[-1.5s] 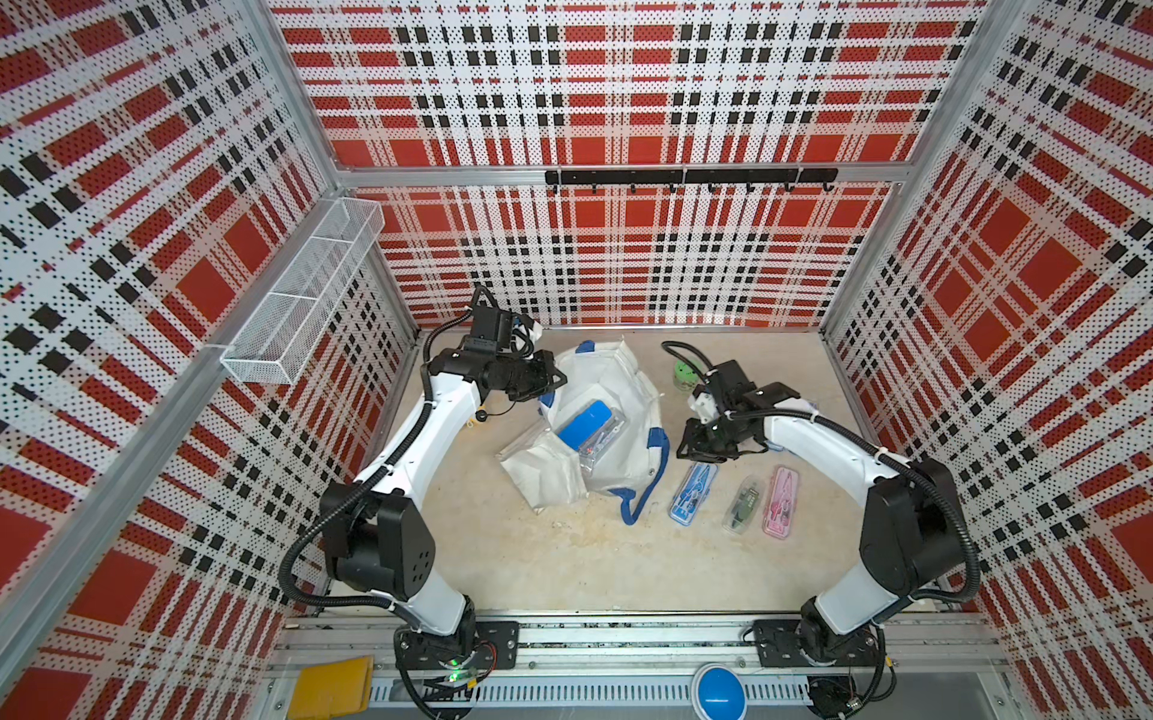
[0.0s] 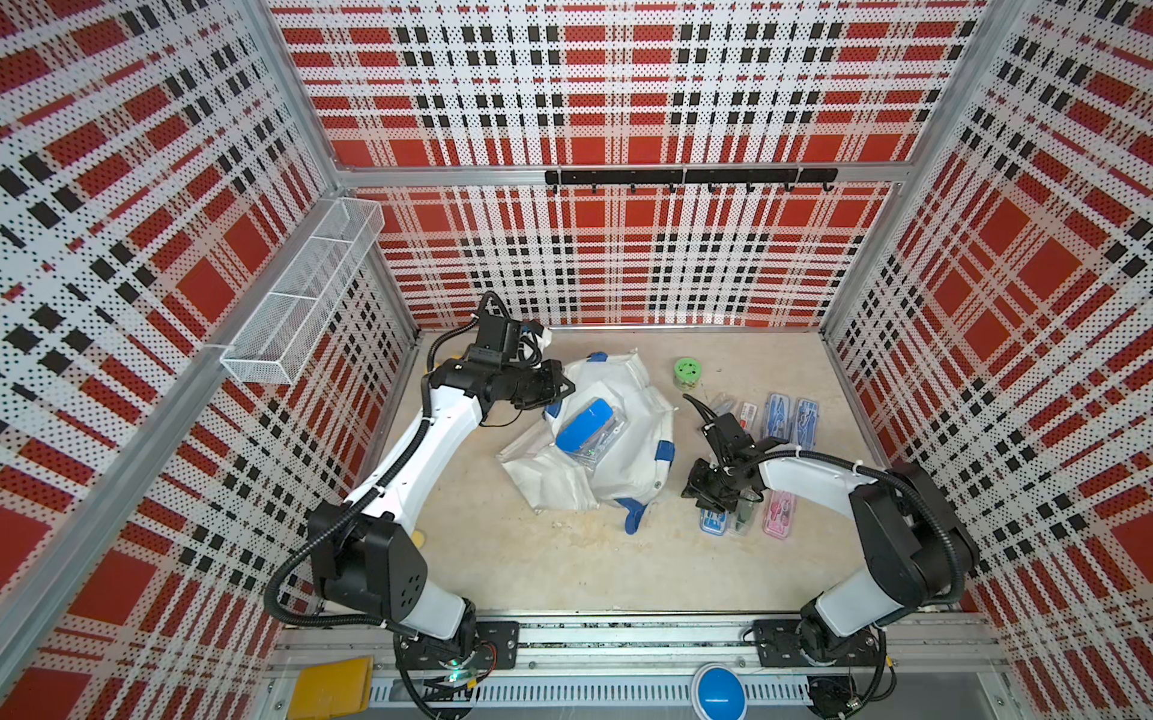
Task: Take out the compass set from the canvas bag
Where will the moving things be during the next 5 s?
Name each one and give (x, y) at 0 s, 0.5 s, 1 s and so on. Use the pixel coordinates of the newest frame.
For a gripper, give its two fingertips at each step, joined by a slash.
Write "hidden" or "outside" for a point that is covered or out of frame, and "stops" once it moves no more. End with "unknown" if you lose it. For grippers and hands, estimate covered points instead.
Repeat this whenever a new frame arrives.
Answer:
white canvas bag with blue handles: (593, 439) (595, 449) (598, 459) (601, 464) (598, 463) (597, 461) (590, 456) (588, 454) (591, 446) stops
clear compass set case: (603, 443) (599, 457) (594, 471) (588, 479) (591, 472) hidden hidden hidden hidden hidden hidden
robot's left gripper: (573, 389)/(575, 389) (586, 395)/(588, 394) (601, 410)/(603, 409) (601, 416)/(602, 416) (596, 410)/(598, 410) (592, 407)/(594, 407) (593, 401)/(595, 401) (595, 395)/(597, 395) (592, 388)/(594, 388) stops
robot's right gripper: (683, 495)/(696, 504) (687, 461)/(704, 473) (614, 484)/(627, 487) (598, 484)/(619, 497) (590, 468)/(615, 483) (578, 471)/(608, 482) (572, 479)/(585, 483) (561, 481)/(567, 483) (569, 477)/(590, 478) (561, 479)/(588, 474) (554, 475)/(562, 475)

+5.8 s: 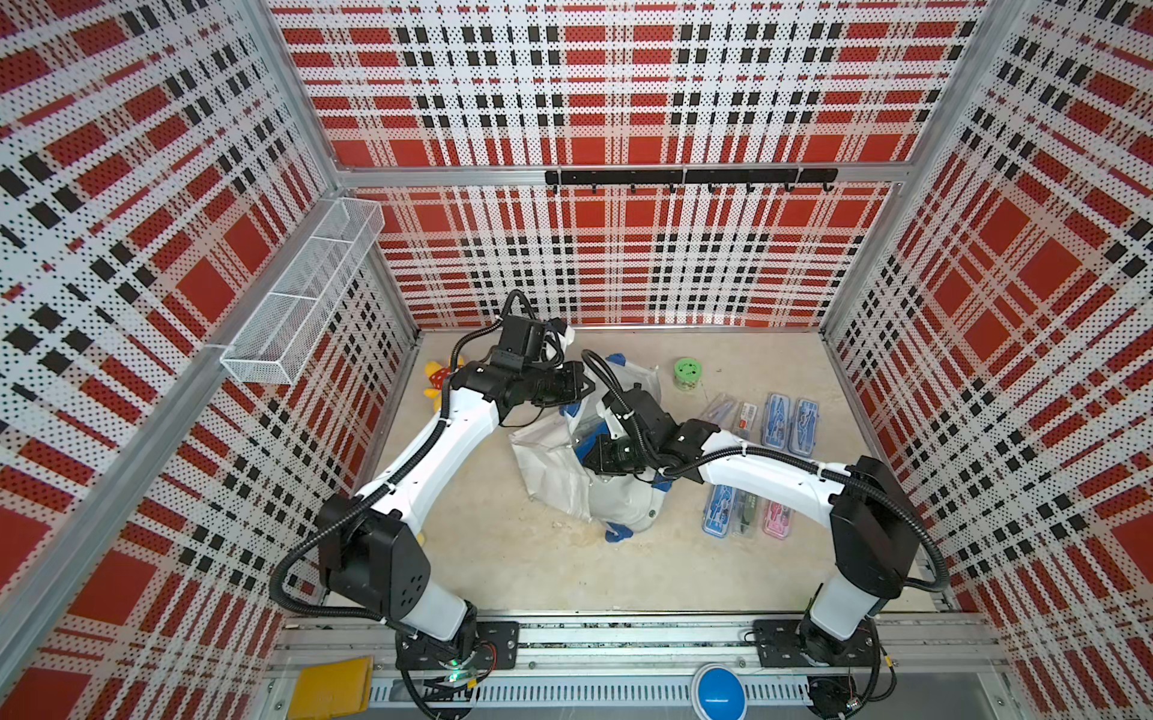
clear compass set case: hidden hidden hidden hidden (612, 450) (615, 451) (617, 451) (614, 448) hidden hidden (609, 403)
robot's right gripper: (583, 463)/(586, 463) (580, 460)/(606, 468) (600, 456)/(629, 473) (597, 451)/(612, 461) (601, 442)/(609, 446) (611, 432)/(618, 434) (609, 439)/(627, 447) (600, 440)/(619, 453) (588, 431)/(593, 435) (587, 411)/(592, 414) (602, 418)/(607, 421)

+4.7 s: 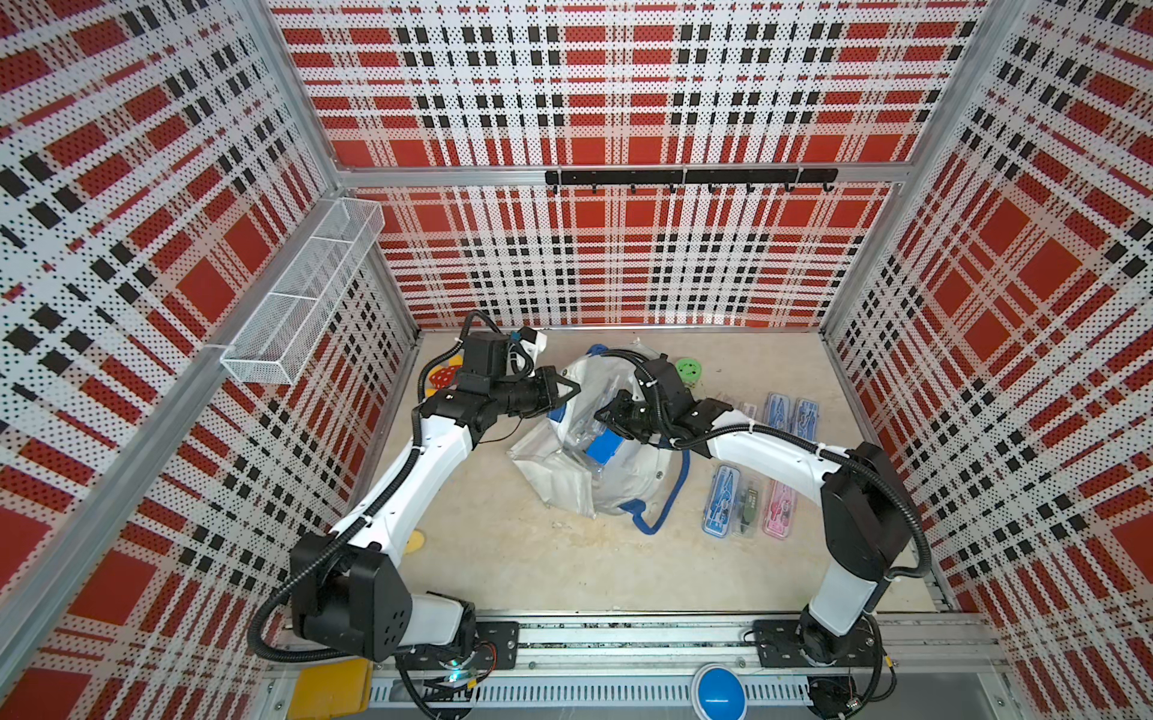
white canvas bag with blue handles: (593, 437) (589, 431) (584, 422) (580, 415) (578, 414) (578, 414) (580, 414) stops
solid blue case: (609, 441) (602, 433) (600, 422) (598, 415) (596, 414) (596, 414) (596, 416) (598, 416) (598, 417) (604, 425) (611, 432)
clear compass set case: (609, 407) (609, 399) (658, 381) (705, 414) (704, 460) (694, 484) stops
robot's left gripper: (576, 389)/(578, 388) (571, 388)/(573, 387) (554, 384)/(556, 382) (535, 382)/(536, 381) (537, 381)/(539, 380) (542, 381)/(543, 381) (551, 381)/(552, 380) (557, 383)/(558, 382) (554, 384)/(556, 382) (501, 381)/(517, 370) (515, 456)/(534, 436)
robot's right gripper: (597, 414)/(602, 417) (598, 419)/(604, 421) (630, 390)/(635, 393) (702, 427)/(707, 431) (689, 482)/(694, 486) (683, 494)/(688, 498) (692, 481)/(710, 496) (651, 399)/(680, 411) (638, 372)/(651, 374) (639, 387)/(640, 387) (640, 396)/(641, 396)

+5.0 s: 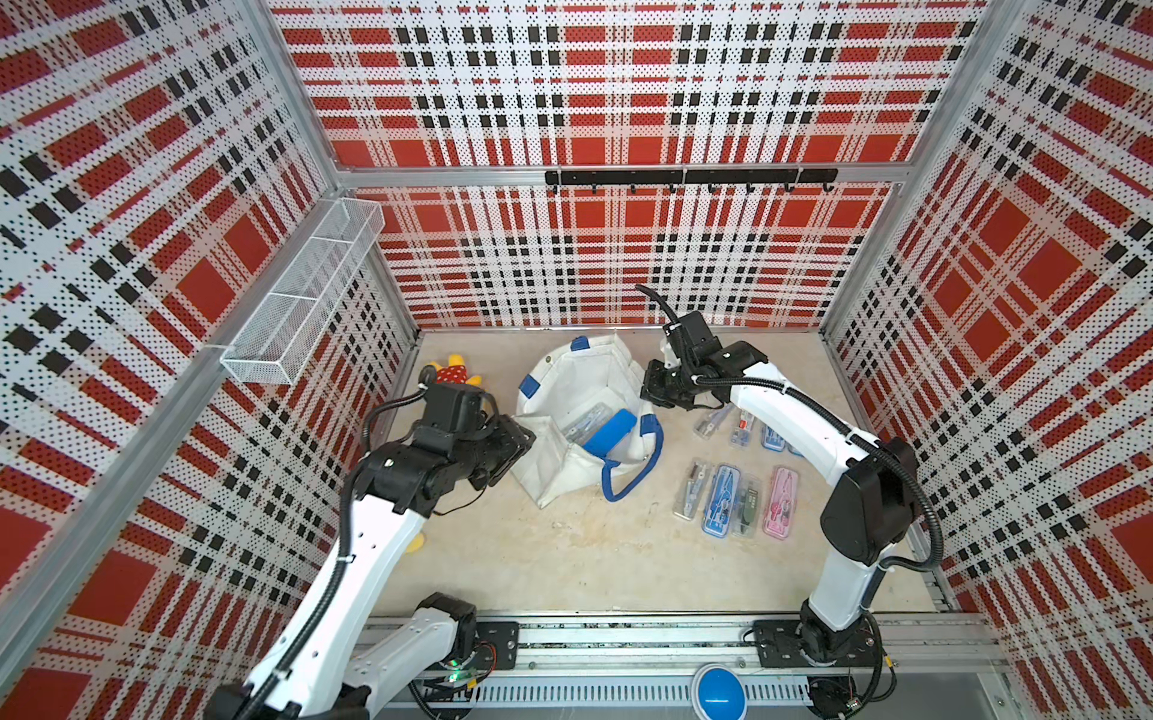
white canvas bag with blue handles: (587, 418) (587, 419) (588, 419) (599, 423) (622, 433) (606, 412) (600, 403) (610, 409) (615, 412) stops
solid blue case: (611, 432) (611, 432) (611, 433) (616, 439) (633, 450) (616, 432) (606, 419) stops
clear compass set case: (587, 423) (587, 423) (587, 424) (591, 432) (608, 441) (593, 426) (585, 411) (584, 411) (582, 412) (582, 412) hidden
robot's left gripper: (515, 456)/(534, 436) (536, 437)/(561, 412) (543, 442)/(562, 422) (566, 441)/(568, 440) (593, 481)/(595, 481) (571, 440)/(574, 440) (562, 405)/(564, 405) (572, 445)/(574, 445) (574, 453)/(576, 453) stops
robot's right gripper: (640, 396)/(641, 396) (640, 398)/(641, 399) (643, 402)/(644, 402) (639, 402)/(655, 408) (670, 408)/(690, 418) (667, 408)/(667, 408) (646, 380)/(646, 380) (653, 408)/(672, 417) (651, 381)/(680, 391) (644, 414)/(678, 425) (610, 421)/(630, 434)

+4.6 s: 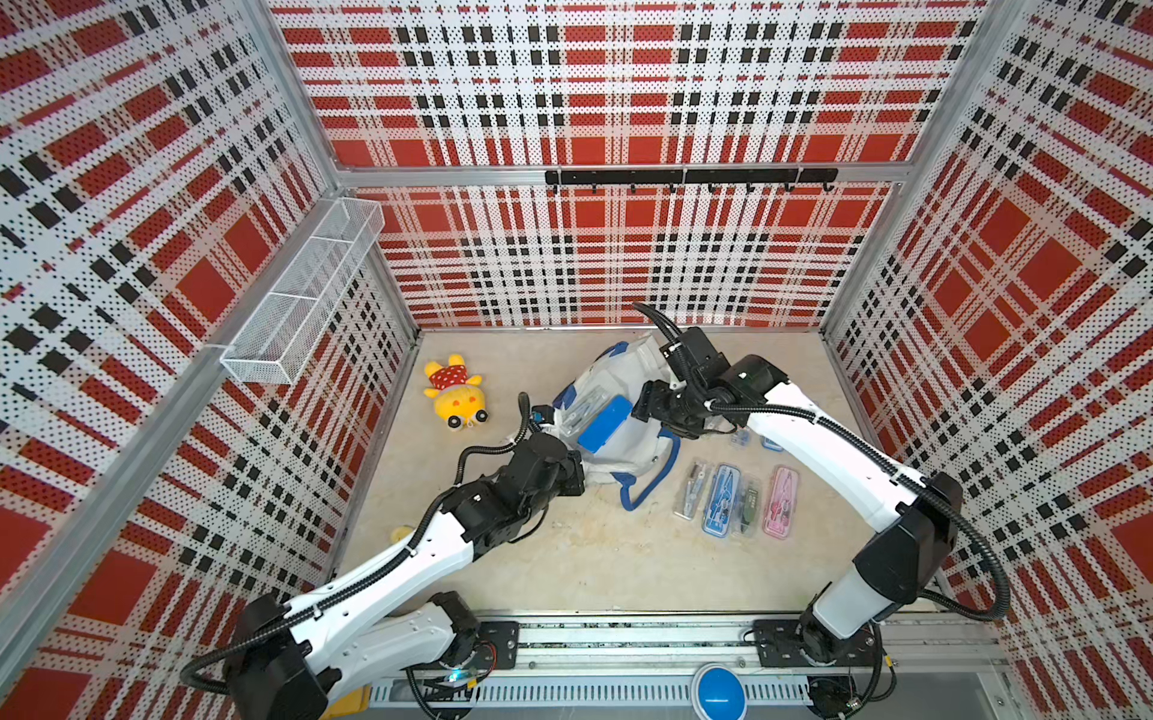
white canvas bag with blue handles: (616, 414) (615, 422) (613, 429) (612, 434) (612, 432) (611, 429) (608, 430) (611, 422) (603, 420) (596, 417) (592, 416)
solid blue case: (603, 425) (603, 428) (603, 432) (604, 435) (606, 436) (608, 432) (614, 415) (638, 403) (655, 429) (672, 454) (672, 471)
robot's left gripper: (576, 456)/(578, 456) (577, 462)/(579, 462) (585, 469)/(587, 469) (596, 479)/(598, 479) (599, 489)/(601, 489) (597, 483)/(599, 483) (595, 469)/(597, 469) (590, 465)/(592, 465) (563, 454)/(565, 453) (554, 460)/(556, 459) (552, 461)/(554, 461)
robot's right gripper: (634, 413)/(664, 425) (606, 421)/(626, 436) (599, 419)/(620, 441) (595, 426)/(615, 448) (596, 431)/(611, 446) (596, 431)/(613, 445) (601, 415)/(620, 427) (629, 391)/(651, 400) (687, 403)/(709, 414) (674, 457)/(695, 468) (654, 472)/(674, 484)

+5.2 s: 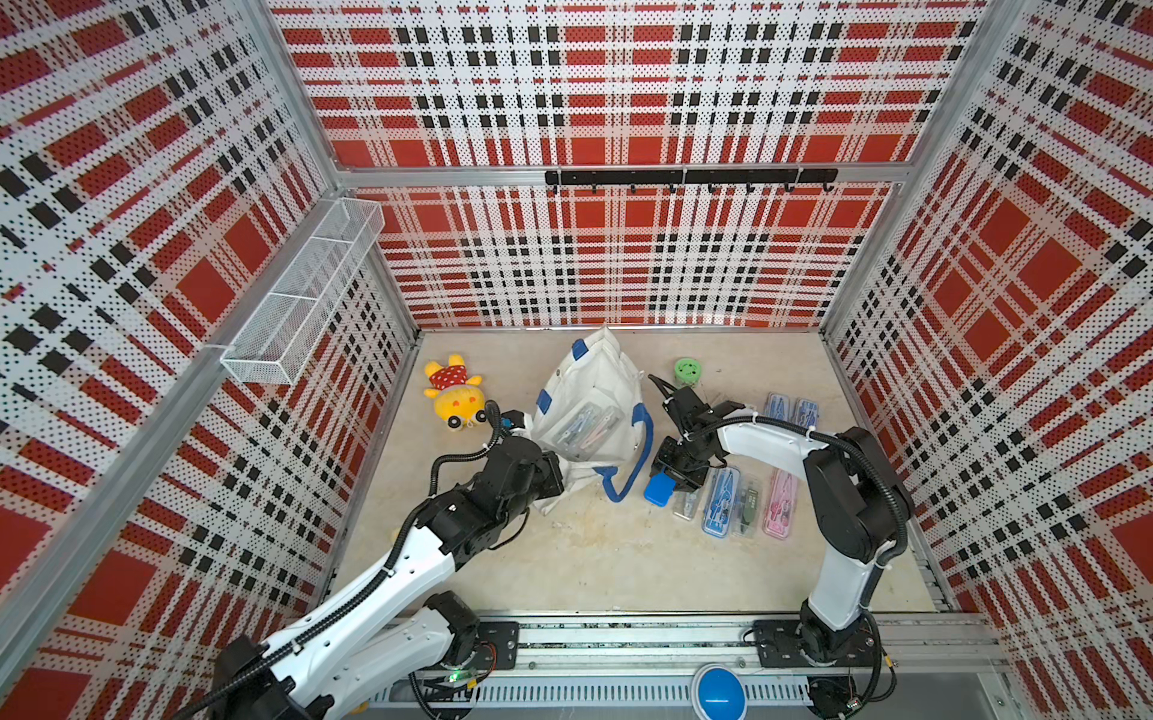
white canvas bag with blue handles: (591, 416) (593, 417) (594, 417) (606, 423) (602, 436) (600, 437) (599, 435) stops
clear compass set case: (580, 428) (582, 428) (583, 428) (588, 430) hidden hidden hidden (580, 464) stops
robot's left gripper: (553, 460)/(555, 459) (553, 460)/(555, 459) (556, 459)/(558, 459) (578, 468)/(580, 469) (586, 480)/(588, 480) (585, 479)/(588, 480) (586, 483)/(588, 483) (580, 496)/(582, 497) stops
robot's right gripper: (652, 475)/(671, 488) (649, 472)/(676, 489) (661, 427)/(687, 445) (619, 399)/(638, 406) (604, 438)/(620, 445) (588, 439)/(607, 453) (583, 432)/(602, 453) (572, 414)/(583, 432) (574, 416)/(581, 425) (573, 411)/(584, 428) (575, 412)/(589, 435)

